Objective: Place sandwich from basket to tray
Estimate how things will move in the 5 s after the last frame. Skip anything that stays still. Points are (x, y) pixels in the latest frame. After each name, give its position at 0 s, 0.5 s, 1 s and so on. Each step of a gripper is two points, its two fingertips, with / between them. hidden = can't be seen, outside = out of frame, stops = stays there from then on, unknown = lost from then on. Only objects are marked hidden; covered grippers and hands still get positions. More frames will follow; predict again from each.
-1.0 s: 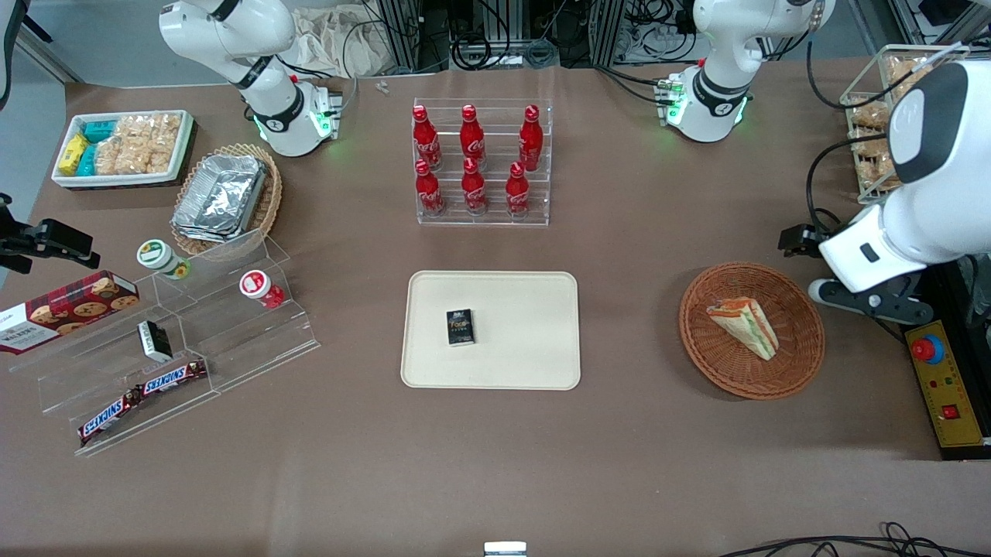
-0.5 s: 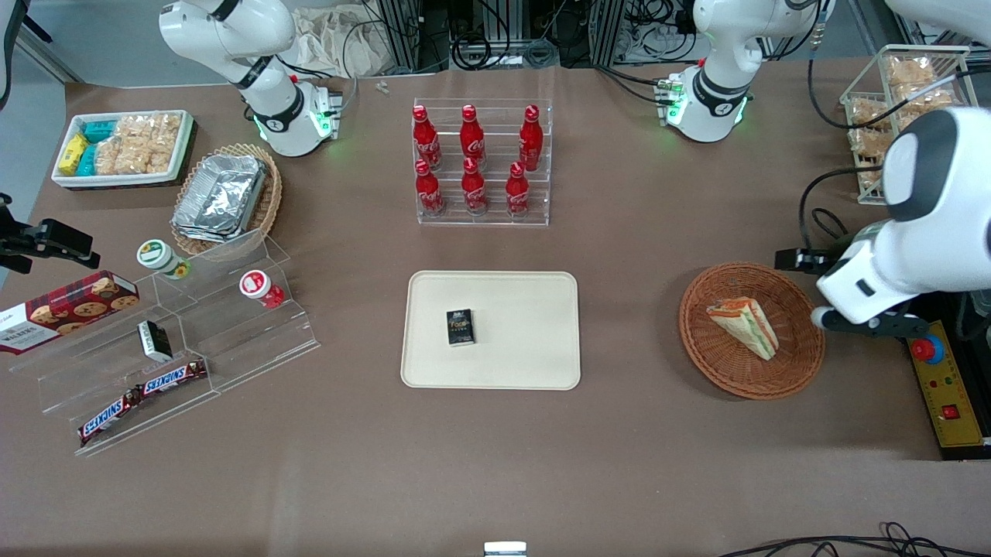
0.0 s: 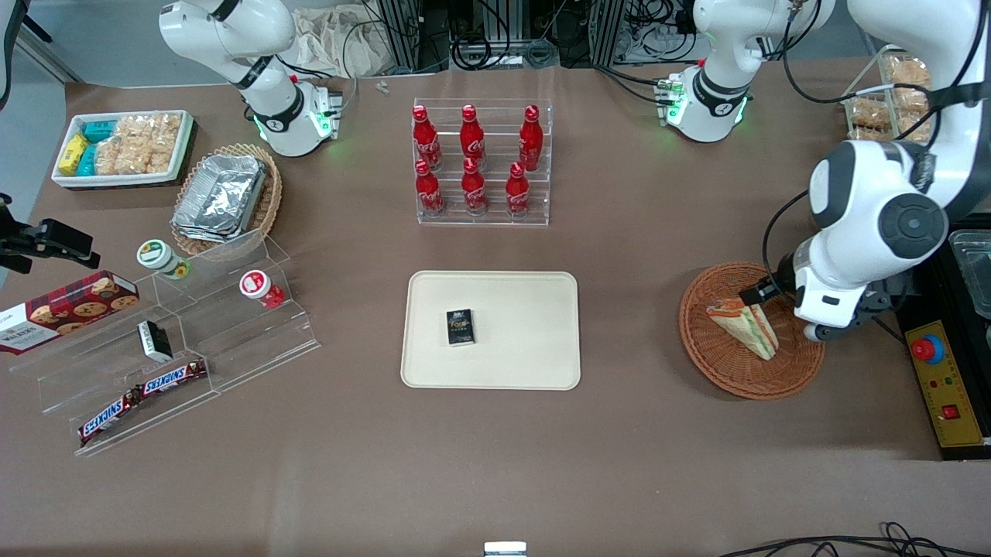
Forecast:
wrapped triangular sandwich: (745, 325) (745, 325) (745, 325) (743, 325) (739, 326) (724, 335) (644, 321) (581, 325) hidden (559, 331) (559, 331)
gripper: (752, 303)/(793, 280) (741, 327)/(767, 294) (750, 329)/(773, 294) (748, 334)/(769, 298) (754, 338)/(762, 319) (758, 339)/(762, 331) (637, 318)/(644, 314) (560, 324)/(566, 322) (550, 334)/(577, 327) (587, 330)/(632, 317) (667, 287)/(717, 283)

